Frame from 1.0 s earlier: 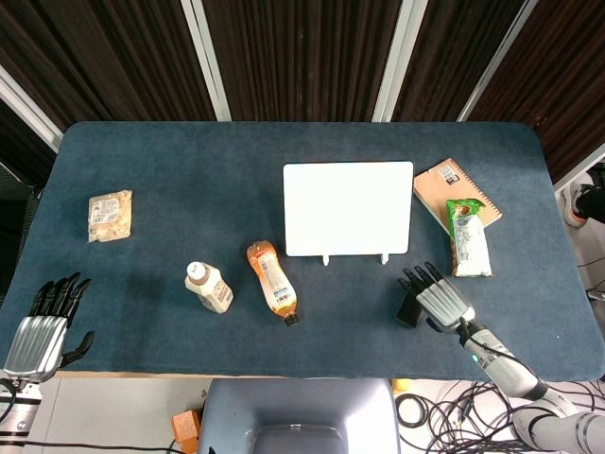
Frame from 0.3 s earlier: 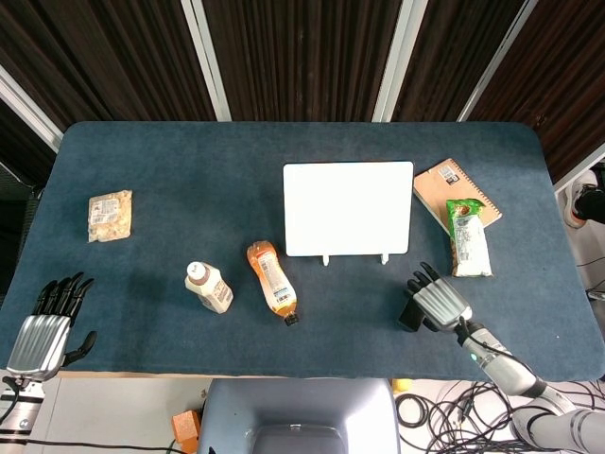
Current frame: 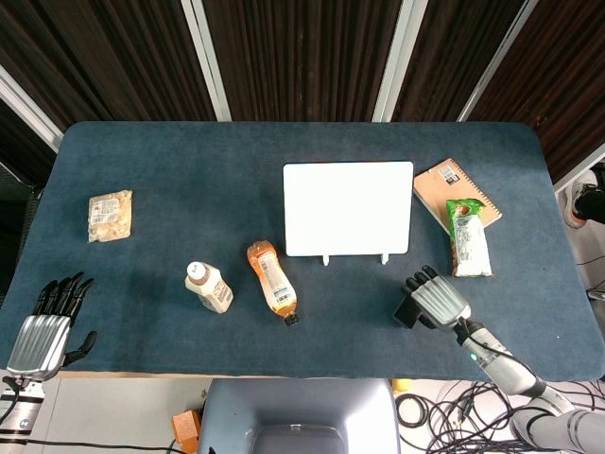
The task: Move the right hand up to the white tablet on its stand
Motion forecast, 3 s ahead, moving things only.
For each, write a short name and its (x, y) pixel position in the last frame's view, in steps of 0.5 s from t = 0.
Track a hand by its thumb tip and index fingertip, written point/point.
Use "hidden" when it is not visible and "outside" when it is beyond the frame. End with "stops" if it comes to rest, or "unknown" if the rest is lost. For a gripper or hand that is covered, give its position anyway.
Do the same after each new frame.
black rectangular eraser block: (416, 305) (403, 260) (375, 220) (372, 218) (374, 214) stops
right robot hand: (420, 317)/(405, 288) (406, 275)/(392, 246) (367, 237)/(358, 211) (364, 233)/(356, 206) (366, 230)/(359, 204) (367, 228)/(359, 199) (367, 227)/(355, 192)

